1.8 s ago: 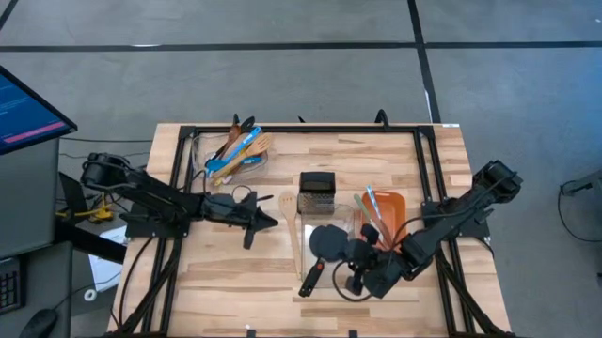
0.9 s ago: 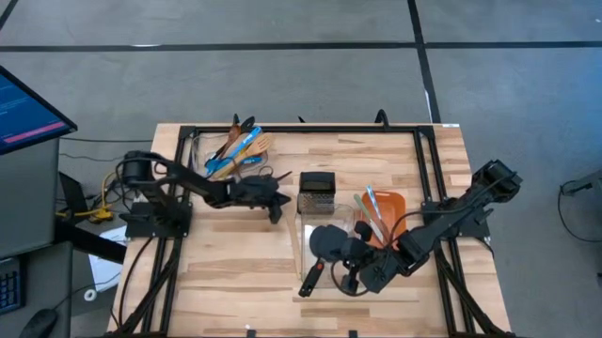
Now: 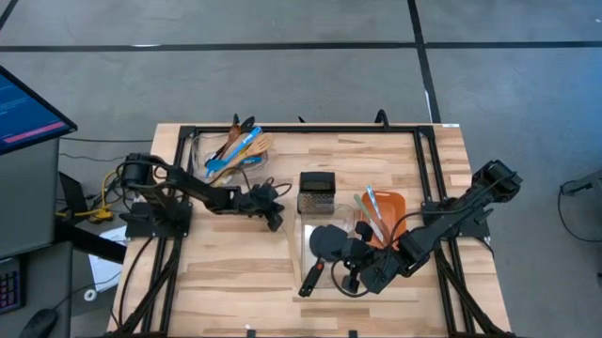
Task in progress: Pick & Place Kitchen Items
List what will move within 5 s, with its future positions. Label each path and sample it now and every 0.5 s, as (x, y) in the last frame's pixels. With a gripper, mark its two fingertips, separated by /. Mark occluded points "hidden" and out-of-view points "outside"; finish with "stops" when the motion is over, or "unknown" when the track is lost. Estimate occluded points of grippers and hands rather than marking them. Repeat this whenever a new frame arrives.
slotted wooden spoon: (292, 232) (281, 243) (270, 254) (271, 265) (272, 275) (276, 283) (280, 289) stops
robot's left gripper: (279, 212)/(279, 212) (271, 222)/(271, 222) (250, 220)/(250, 220) (250, 229)/(250, 229) (249, 242)/(249, 242) (262, 253)/(262, 253) stops
robot's right gripper: (331, 254)/(331, 254) (331, 254)/(331, 254) (317, 245)/(317, 245) (302, 256)/(302, 256) (299, 275)/(299, 275) (304, 295)/(304, 295) (312, 310)/(312, 310) (311, 330)/(311, 330) (299, 316)/(299, 316) (319, 298)/(319, 298) (323, 279)/(323, 279)

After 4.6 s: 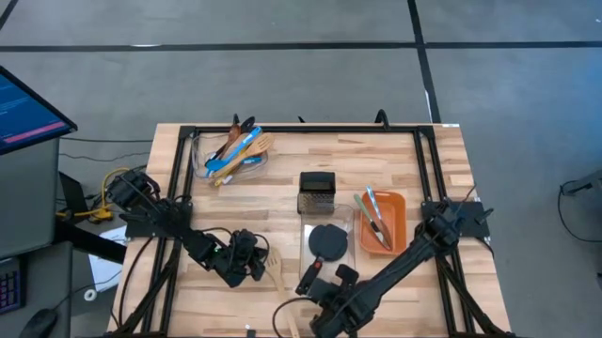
slotted wooden spoon: (282, 291) (282, 291) (282, 291) (281, 289) (278, 284) (275, 286) (274, 293) (274, 291) (273, 284) (271, 279) (269, 278)
clear rectangular tray: (328, 245) (328, 233) (328, 221) (328, 214) stops
small black frying pan: (323, 253) (323, 240) (323, 227) (323, 220) stops
box grater: (317, 193) (317, 183) (316, 172) (316, 166) stops
robot's left gripper: (265, 251)/(265, 251) (265, 251)/(265, 251) (265, 251)/(265, 252) (265, 252)/(265, 252) (268, 245)/(268, 245) (269, 244)/(269, 244) (265, 255)/(265, 255) (264, 254)/(264, 254) (269, 240)/(269, 240) (271, 238)/(271, 238) (274, 237)/(274, 237)
robot's right gripper: (322, 295)/(322, 295) (322, 276)/(322, 276) (322, 256)/(322, 256) (321, 266)/(321, 266) (314, 297)/(314, 297) (305, 304)/(305, 304) (303, 310)/(303, 310) (289, 312)/(289, 312) (288, 309)/(288, 309) (290, 307)/(290, 307) (292, 306)/(292, 306)

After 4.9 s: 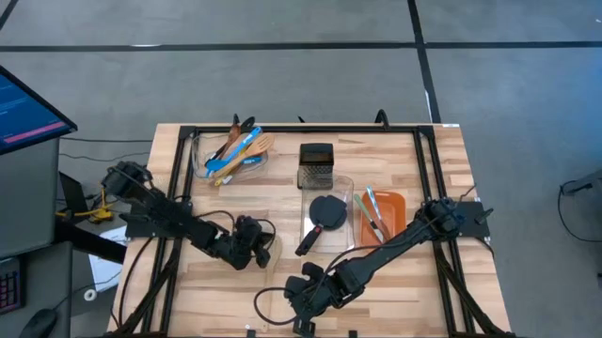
slotted wooden spoon: (269, 278) (269, 278) (271, 278) (280, 274) (287, 270) (294, 269) (295, 267) (295, 266) (298, 262) stops
robot's left gripper: (273, 236)/(273, 236) (257, 275)/(257, 275) (261, 300)/(261, 301) (283, 291)/(283, 291) (296, 291)/(296, 291) (277, 255)/(277, 256) (273, 243)/(273, 243) (260, 235)/(260, 235) stops
robot's right gripper: (292, 306)/(292, 306) (295, 304)/(295, 304) (298, 300)/(298, 300) (303, 304)/(303, 304) (308, 305)/(308, 305) (315, 306)/(315, 306) (316, 307)/(316, 307) (315, 307)/(315, 307) (313, 303)/(313, 302) (317, 285)/(321, 273) (320, 282)/(324, 267)

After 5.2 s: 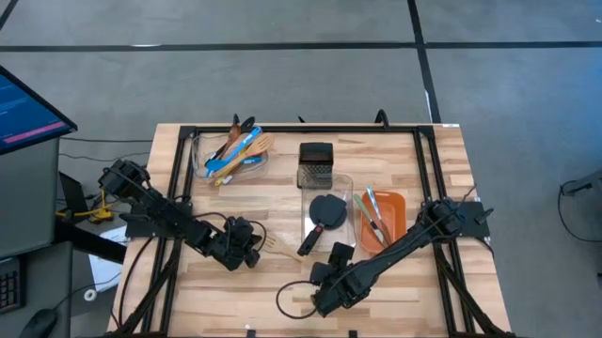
slotted wooden spoon: (299, 258) (299, 257) (299, 256) (298, 257) (296, 261) (292, 265) (291, 254) (286, 226) (283, 211) (279, 207) (272, 204)
robot's left gripper: (260, 239)/(260, 239) (260, 239)/(261, 239) (261, 239)/(261, 239) (261, 239)/(261, 239) (263, 234)/(263, 234) (259, 224)/(259, 224) (252, 212)/(252, 213) (249, 217)/(249, 217) (255, 221)/(255, 221) (269, 205)/(268, 214) (271, 201)/(270, 218)
robot's right gripper: (323, 277)/(328, 263) (325, 273)/(329, 261) (326, 269)/(327, 265) (328, 272)/(329, 268) (328, 274)/(330, 269) (328, 280)/(329, 275) (334, 276)/(336, 271) (323, 246)/(326, 241) (314, 226)/(318, 222) (311, 222)/(315, 218) (306, 217)/(310, 214)

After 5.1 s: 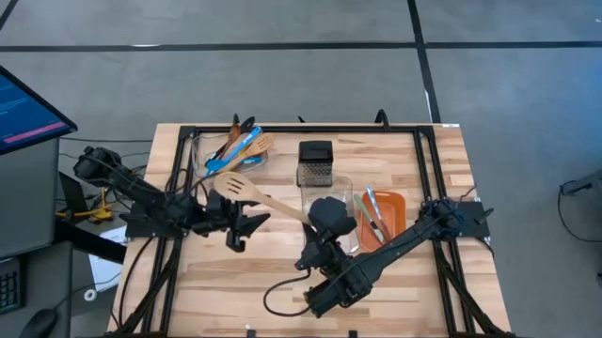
slotted wooden spoon: (271, 203) (270, 201) (269, 200) (267, 198) (269, 199) (272, 196) (267, 186) (263, 184) (256, 173) (248, 156) (239, 139)
robot's left gripper: (271, 197)/(271, 214) (273, 188)/(274, 198) (274, 194)/(274, 195) (275, 196)/(275, 197) (278, 199)/(278, 199) (285, 200)/(285, 200) (275, 183)/(275, 183) (276, 185)/(276, 185) (275, 174)/(275, 174) (271, 152)/(271, 152) (261, 137)/(261, 137)
robot's right gripper: (305, 218)/(308, 214) (304, 218)/(308, 214) (304, 218)/(307, 214) (307, 252)/(314, 232) (337, 278)/(338, 271) (346, 287)/(346, 287) (348, 285)/(348, 285) (319, 272)/(319, 272) (345, 233)/(345, 233) (360, 217)/(360, 217) (369, 202)/(369, 202)

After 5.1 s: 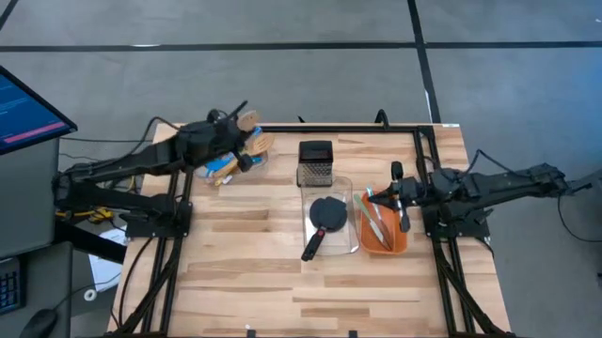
slotted wooden spoon: (237, 136) (237, 142) (237, 148) (238, 154) stops
robot's left gripper: (256, 130)/(256, 130) (235, 133)/(235, 133) (234, 149)/(234, 149) (237, 155)/(238, 155) (236, 144)/(241, 149) (232, 143)/(235, 146) (240, 166)/(240, 166) (235, 176)/(235, 176) (229, 179)/(229, 179) (218, 177)/(218, 177) (218, 171)/(218, 171)
robot's right gripper: (368, 200)/(368, 200) (356, 201)/(356, 201) (346, 205)/(346, 205) (344, 207)/(344, 207) (344, 207)/(344, 207) (345, 207)/(345, 207) (355, 197)/(355, 197) (382, 186)/(382, 186) (391, 185)/(391, 185) (391, 184)/(391, 184) (402, 176)/(402, 176)

